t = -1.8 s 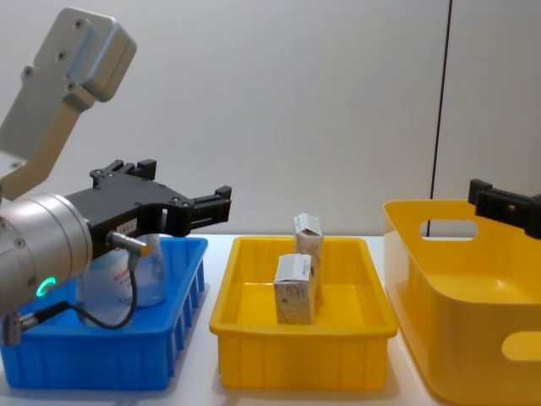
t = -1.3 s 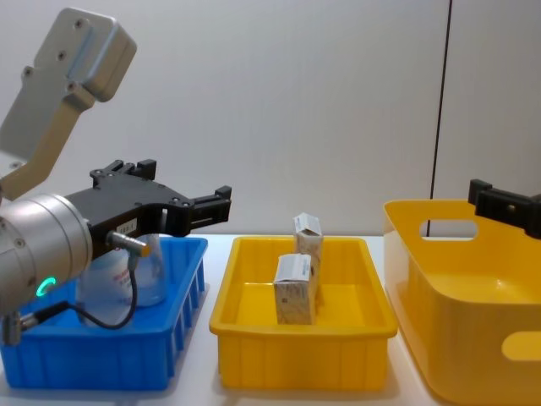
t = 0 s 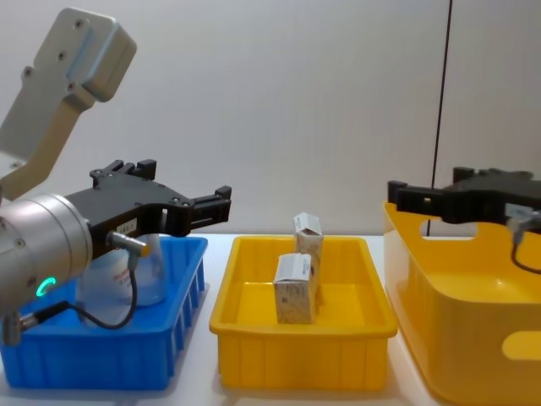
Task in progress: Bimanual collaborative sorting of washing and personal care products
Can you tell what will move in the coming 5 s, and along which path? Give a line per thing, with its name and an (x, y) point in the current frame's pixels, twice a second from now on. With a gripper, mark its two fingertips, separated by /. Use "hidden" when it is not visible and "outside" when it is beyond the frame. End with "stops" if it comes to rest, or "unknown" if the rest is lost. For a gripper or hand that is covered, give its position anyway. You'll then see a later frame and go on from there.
small white carton: (295, 288) (295, 288) (295, 288) (295, 288) (295, 288) (296, 288) (299, 287) (306, 285) (319, 241) (333, 187) (382, 117)
shallow yellow tray: (303, 312) (303, 312) (303, 312) (303, 312) (303, 312) (304, 312) (309, 311) (325, 311) (326, 308) (324, 305) (324, 304)
right gripper: (392, 193)/(458, 178) (355, 194)/(419, 185) (319, 195)/(359, 193) (294, 211)/(330, 207) (279, 238)/(313, 231) (270, 260)/(302, 253) (277, 270)/(301, 262) (294, 271)/(312, 263) (313, 225)/(327, 219) (332, 169)/(343, 164) (381, 96)/(391, 94)

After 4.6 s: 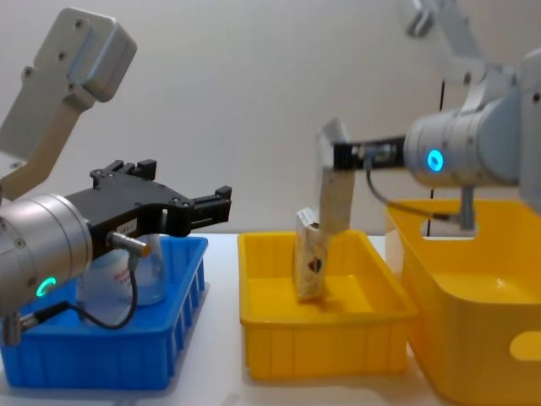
small white carton: (336, 176) (394, 102) (467, 86) (506, 261) (520, 334) (522, 341) stops
left gripper: (150, 172)/(225, 203) (150, 172)/(225, 203) (150, 172)/(225, 203) (150, 172)/(225, 203) (150, 172)/(225, 203) (150, 172)/(225, 203) (150, 172)/(225, 203) (146, 170)/(221, 200) (121, 164)/(199, 189) (83, 182)/(165, 196) (66, 224)/(148, 229)
right gripper: (336, 157)/(346, 153) (392, 81)/(403, 79) (464, 56)/(475, 55) (519, 93)/(531, 81) (526, 112)/(539, 105) (521, 114)/(539, 108) stops

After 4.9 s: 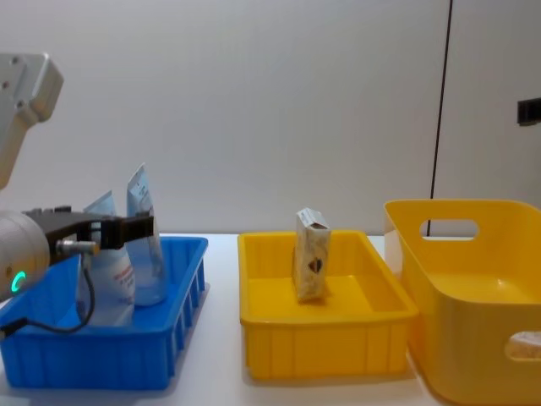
blue and white tube: (106, 263) (106, 263) (122, 264) (123, 249) (134, 202) (162, 148) (190, 94) (253, 73) (309, 65) (327, 63) (332, 62)
left gripper: (65, 218)/(148, 224) (72, 248)/(150, 248) (116, 260)/(150, 261) (120, 244)/(146, 245) (129, 193)/(156, 193) (155, 135)/(181, 133) (181, 76)/(207, 74) (244, 51)/(270, 47) (300, 43)/(326, 38) (319, 40)/(345, 35) (324, 39)/(350, 34)
right gripper: (521, 113)/(539, 107) (521, 113)/(539, 107) (521, 113)/(539, 107) (521, 113)/(539, 107) (521, 113)/(539, 107) (521, 113)/(539, 107) (521, 113)/(539, 107) (521, 113)/(539, 107) (517, 114)/(539, 107) (502, 115)/(536, 104) (476, 110)/(525, 95)

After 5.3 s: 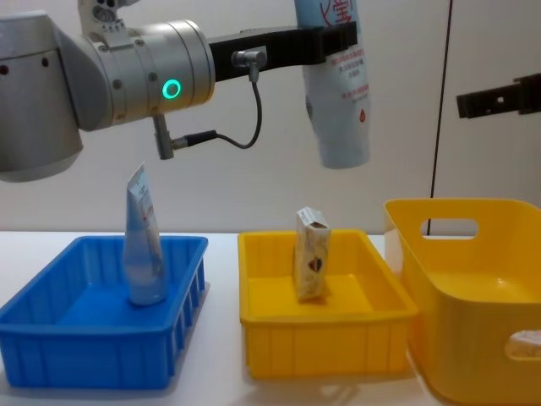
blue and white tube: (335, 62) (336, 62) (336, 62) (336, 62) (336, 62) (334, 62) (329, 60) (333, 56) (371, 54) (439, 64) (474, 247)
left gripper: (327, 39)/(353, 34) (328, 39)/(354, 34) (328, 39)/(354, 34) (328, 39)/(354, 34) (328, 39)/(354, 34) (328, 39)/(354, 34) (320, 38)/(364, 33) (310, 37)/(374, 33) stops
right gripper: (461, 107)/(518, 90) (428, 98)/(494, 76) (403, 101)/(464, 77) (382, 111)/(437, 86) (358, 113)/(407, 89) (340, 106)/(376, 88) (332, 99)/(352, 87) (336, 93)/(349, 85) (372, 92)/(384, 85) (437, 100)/(449, 94) (487, 119)/(523, 113)

